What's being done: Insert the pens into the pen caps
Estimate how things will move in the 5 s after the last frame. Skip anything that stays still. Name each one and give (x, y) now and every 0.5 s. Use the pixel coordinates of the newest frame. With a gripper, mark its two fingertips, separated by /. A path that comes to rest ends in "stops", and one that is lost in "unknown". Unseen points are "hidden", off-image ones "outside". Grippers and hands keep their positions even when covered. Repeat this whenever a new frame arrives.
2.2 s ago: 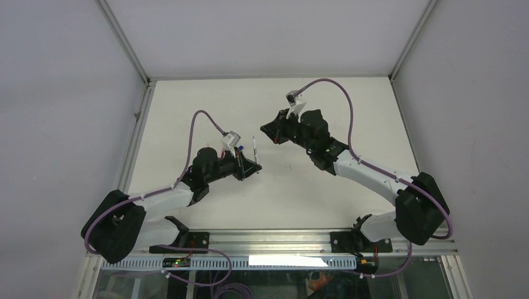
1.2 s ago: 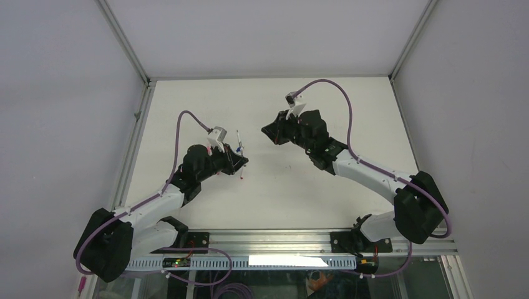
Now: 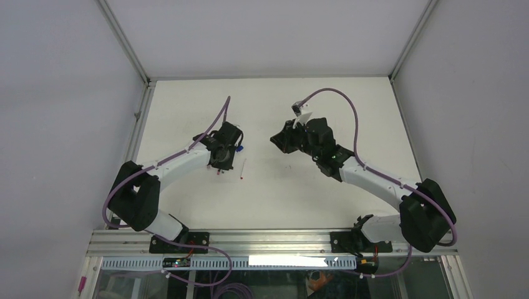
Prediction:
white marker with dark end: (229, 159) (225, 159) (230, 166) (237, 172) (245, 175) (244, 175) stops
robot's left gripper: (223, 167)/(225, 167) (220, 169)/(221, 169) (219, 169)/(223, 170) (232, 167)/(237, 168) (250, 171)/(254, 172) (252, 171)/(257, 172) (254, 169)/(258, 170) (253, 166)/(259, 168) (254, 164)/(260, 166) (249, 163)/(255, 165) (248, 165)/(255, 167)

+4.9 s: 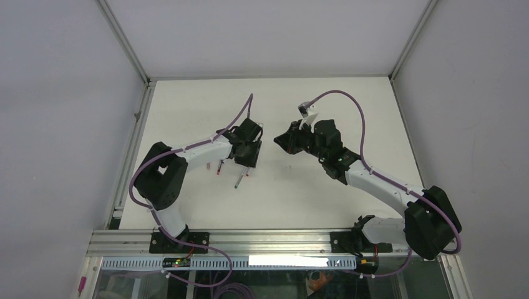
white marker with dark end: (242, 174) (236, 171) (227, 167) stops
robot's left gripper: (248, 165)/(255, 166) (248, 167)/(254, 168) (250, 167)/(252, 168) (251, 167)/(253, 168) (258, 166)/(259, 167) (259, 160)/(260, 160) (257, 158)/(259, 158) stops
robot's right gripper: (275, 138)/(276, 138) (275, 138)/(276, 138) (275, 138)/(276, 138) (278, 140)/(279, 139) (268, 143)/(270, 143) (262, 146)/(265, 146) (260, 150)/(261, 150) (260, 150)/(260, 150) (257, 150)/(259, 150) stops

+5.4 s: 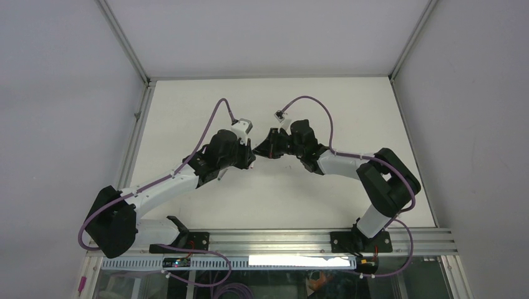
thin white pen with red tip: (254, 158) (254, 156) (254, 154) (256, 153) (258, 155) (261, 157) (262, 160) (262, 161) (262, 162) (264, 164) (279, 154)
red pen cap: hidden hidden hidden hidden (308, 146) (308, 146) (308, 146) (307, 146) (307, 146) (305, 143) (297, 138)
robot's left gripper: (253, 157)/(255, 157) (252, 157)/(258, 160) (254, 161)/(256, 161) (255, 160)/(257, 161) (259, 164)/(260, 164) (261, 166)/(262, 167) (262, 170)/(263, 171) (261, 171)/(262, 172) (261, 172)/(262, 173) (261, 175)/(262, 176) (283, 162)/(284, 163)
robot's right gripper: (253, 151)/(253, 151) (253, 150)/(253, 150) (253, 148)/(253, 148) (254, 145)/(257, 145) (309, 120)/(318, 121) (318, 142)/(326, 143) (303, 140)/(311, 140) (304, 140)/(312, 140) (305, 142)/(308, 142) (305, 140)/(305, 140) (295, 132)/(295, 132)

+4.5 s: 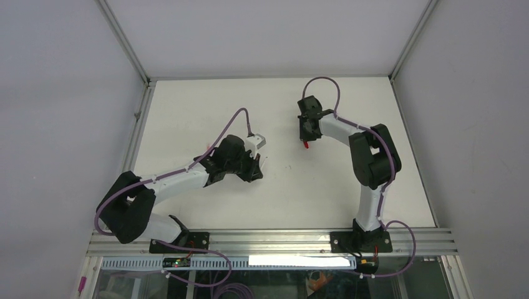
thin white pen with red tip: (263, 165) (278, 155) (286, 150) (287, 148) (289, 148) (289, 150) (288, 145) (271, 138) (267, 140) (265, 142) (265, 144)
red pen cap: (306, 144) (298, 138) (293, 132) (289, 129) (285, 128) (289, 127) (299, 128) (311, 153) (310, 159) (308, 164) (308, 164)
robot's left gripper: (261, 175)/(262, 176) (282, 163)/(283, 164) (287, 160)/(288, 160) (294, 155)/(294, 156) (296, 154)/(296, 155) (293, 160)/(293, 161) (294, 155)/(294, 156) (274, 147)/(275, 147) (270, 150)/(271, 151) stops
robot's right gripper: (305, 140)/(305, 140) (295, 134)/(295, 134) (295, 124)/(295, 124) (290, 116)/(290, 116) (285, 116)/(286, 116) (291, 117)/(291, 117) (302, 117)/(302, 117) (314, 145)/(314, 145) (311, 157)/(311, 157) (307, 156)/(311, 156) (304, 158)/(308, 158)

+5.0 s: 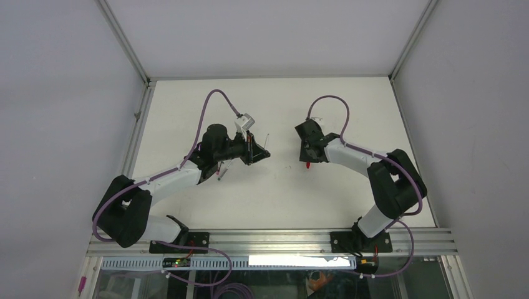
thin white pen with red tip: (264, 144) (265, 145) (266, 146) (266, 146) (267, 146) (275, 144) stops
red pen cap: (308, 164) (308, 164) (307, 164) (305, 163) (302, 159) (294, 132) (283, 131) stops
robot's left gripper: (269, 153)/(270, 154) (269, 154)/(270, 155) (270, 155)/(270, 156) (269, 155)/(269, 155) (270, 155)/(271, 156) (279, 154)/(279, 155) stops
robot's right gripper: (304, 158)/(308, 158) (306, 157)/(312, 158) (305, 159)/(311, 160) (307, 159)/(309, 159) (302, 155)/(304, 155) (295, 124)/(296, 124) (284, 124)/(285, 124) stops

